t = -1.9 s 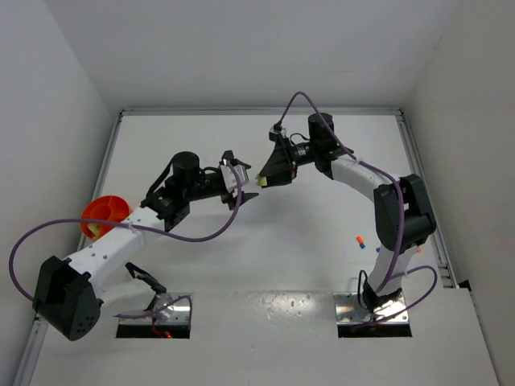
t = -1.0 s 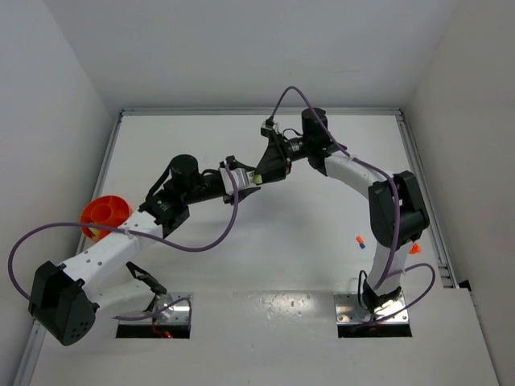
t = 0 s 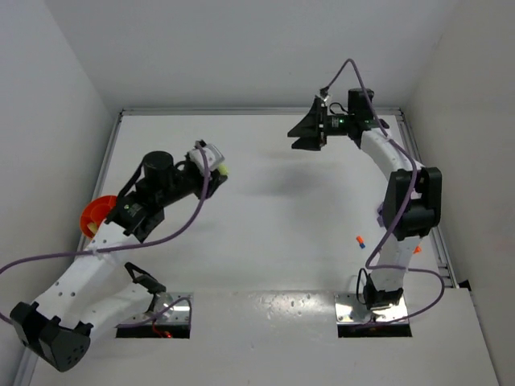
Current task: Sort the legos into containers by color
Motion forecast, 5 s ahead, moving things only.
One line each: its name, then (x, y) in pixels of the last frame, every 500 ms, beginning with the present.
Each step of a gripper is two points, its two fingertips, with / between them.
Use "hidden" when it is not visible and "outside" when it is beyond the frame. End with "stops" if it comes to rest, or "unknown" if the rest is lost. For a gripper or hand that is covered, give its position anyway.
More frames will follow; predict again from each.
lime green lego brick: (222, 170) hidden (93, 220) (89, 227) hidden hidden hidden hidden (97, 231) hidden (93, 229)
robot's left gripper: (220, 168)/(227, 177) (148, 177)/(159, 180) (91, 211)/(103, 210) (80, 221)/(91, 220) (85, 220)/(95, 219) (86, 228)/(96, 227) (91, 228)/(104, 227) (81, 218)/(99, 218) (103, 159)/(130, 172) (176, 154)/(195, 167) (181, 152)/(200, 164)
robot's right gripper: (287, 135)/(290, 146) (304, 174)/(320, 172) (318, 179)/(335, 170) (322, 179)/(340, 169) (323, 181)/(341, 171) (324, 185)/(341, 175) (325, 187)/(342, 177) (326, 189)/(343, 178) (353, 208)/(371, 199) (396, 198)/(414, 189) (404, 211)/(411, 207)

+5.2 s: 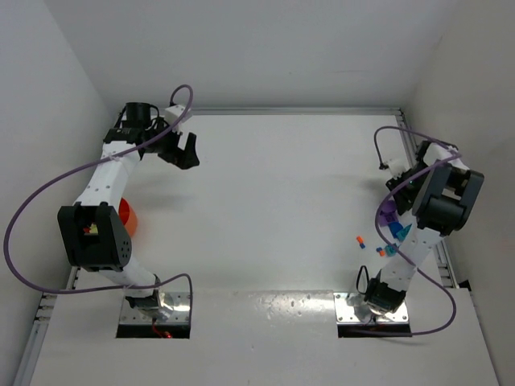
rounded purple lego: (388, 207) (371, 200) (345, 191) (345, 189) (345, 189) (344, 190) (344, 191) (330, 188) (275, 169) (248, 172) (241, 176)
robot's left gripper: (181, 151)/(200, 162) (181, 156)/(200, 166) (181, 155)/(200, 166) (179, 158)/(198, 170) (180, 157)/(198, 170) (180, 158)/(198, 171) (180, 159)/(198, 172) (183, 174)/(199, 179) (213, 175)/(222, 170) (230, 170)/(237, 162) (238, 173)/(244, 166)
robot's right gripper: (399, 214)/(406, 210) (380, 208)/(385, 204) (347, 200)/(356, 190) (355, 177)/(365, 160) (357, 198)/(351, 176) (350, 196)/(342, 175) (346, 197)/(339, 183) (337, 197)/(335, 186) (275, 175)/(277, 164) (248, 179)/(251, 168) (242, 181)/(244, 170)

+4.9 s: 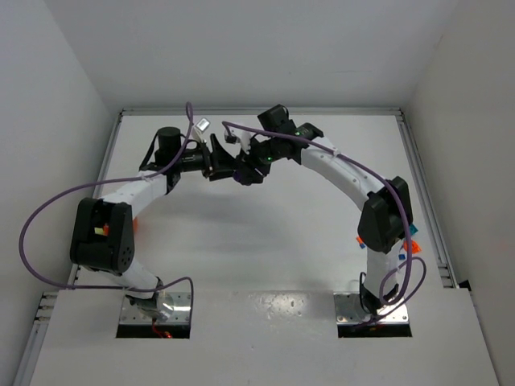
rounded purple lego: (241, 176) (241, 176) (234, 175) (177, 159) (140, 198) (121, 217) (112, 224) stops
robot's left gripper: (237, 173)/(244, 166) (241, 174)/(244, 171) (230, 173)/(234, 169) (172, 155)/(179, 155) (131, 199)/(138, 206) (119, 209)/(125, 218) (107, 219)/(113, 227) (111, 221)/(116, 229) (113, 217)/(118, 225) (111, 216)/(116, 224) (108, 214)/(116, 227)
robot's right gripper: (242, 181)/(245, 170) (241, 180)/(244, 169) (248, 189)/(255, 169) (272, 202)/(280, 181) (281, 204)/(289, 184) stops

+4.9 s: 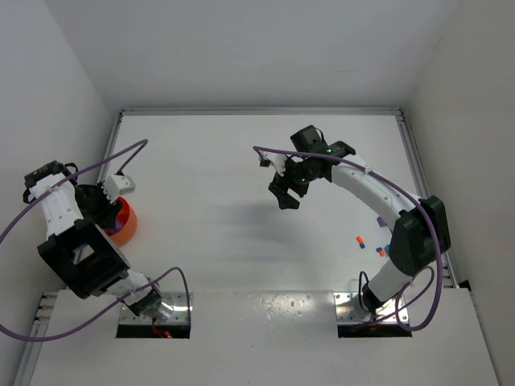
rectangular purple lego: (387, 220) (387, 220) (387, 220) (387, 220) (387, 220) (388, 220) (384, 218) (363, 208) (316, 163) (299, 163) (282, 163)
robot's left gripper: (109, 215)/(115, 226) (102, 182)/(116, 201) (182, 164)/(192, 181) (212, 172)/(219, 189) (214, 169)/(221, 185) (216, 170)/(223, 186) (217, 168)/(225, 184) (214, 175)/(224, 188) (199, 164)/(215, 172) (245, 167)/(259, 173) (261, 156)/(277, 159)
robot's right gripper: (281, 207)/(287, 187) (292, 209)/(300, 191) (341, 208)/(356, 193) (390, 215)/(395, 195) (394, 225)/(386, 203) (388, 232)/(381, 212) (384, 227)/(381, 215) (357, 211)/(357, 203) (307, 156)/(312, 157) (275, 150)/(279, 156) (274, 152)/(277, 160)

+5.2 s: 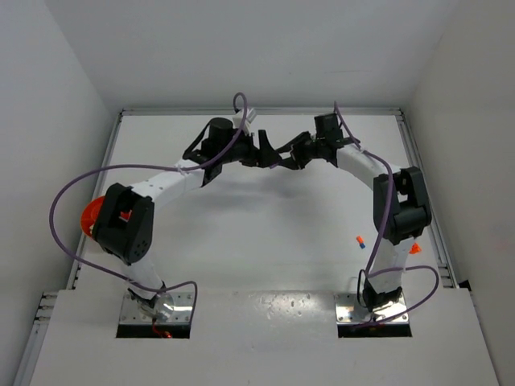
rectangular purple lego: (274, 163) (273, 163) (273, 162) (240, 169) (156, 192) (126, 208) (110, 221) (112, 226) (112, 227) (110, 231) hidden
robot's left gripper: (266, 155)/(282, 158) (268, 158)/(277, 159) (272, 159)/(276, 160) (237, 165)/(242, 167) (151, 194)/(155, 198) (110, 210)/(115, 215) (104, 221)/(108, 227) (105, 228)/(108, 233) (104, 225)/(111, 235) (94, 190)/(110, 211) (172, 149)/(188, 170)
robot's right gripper: (273, 154)/(276, 162) (272, 154)/(275, 162) (272, 153)/(276, 162) (295, 146)/(310, 154) (306, 159)/(323, 153) (303, 160)/(319, 153) (303, 160)/(319, 152) (303, 162)/(318, 154) (303, 163)/(318, 156) (305, 167)/(320, 160) (345, 184)/(360, 177)

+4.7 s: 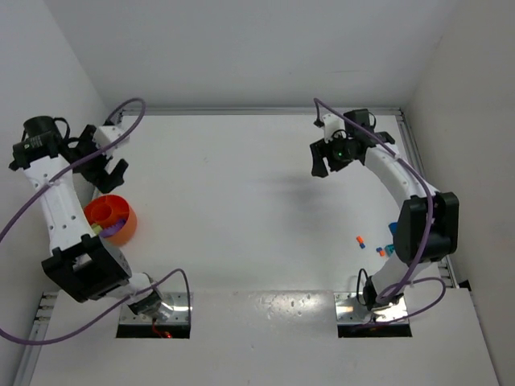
long teal lego brick: hidden (406, 232) (406, 232) (406, 232) (406, 232) (406, 232) (406, 232) (406, 233) (401, 228) (387, 215) (364, 197)
rounded blue lego: (396, 229) (396, 229) (396, 229) (396, 229) (396, 229) (396, 229) (396, 229) (396, 230) (393, 224) (388, 214) (383, 211)
robot's left gripper: (106, 159)/(125, 182) (209, 157)/(222, 178) (231, 169)/(242, 189) (233, 175)/(243, 194) (236, 182)/(248, 200) (242, 179)/(254, 197) (239, 184)/(251, 202) (238, 183)/(250, 200) stops
robot's right gripper: (314, 173)/(329, 164) (369, 192)/(386, 186) (400, 207)/(419, 200) (414, 225)/(422, 211) (427, 232)/(428, 214) (412, 250)/(413, 230) (412, 243)/(416, 220) (407, 245)/(411, 222) (403, 240)/(405, 228) (392, 223)/(393, 214) (370, 203)/(370, 194)

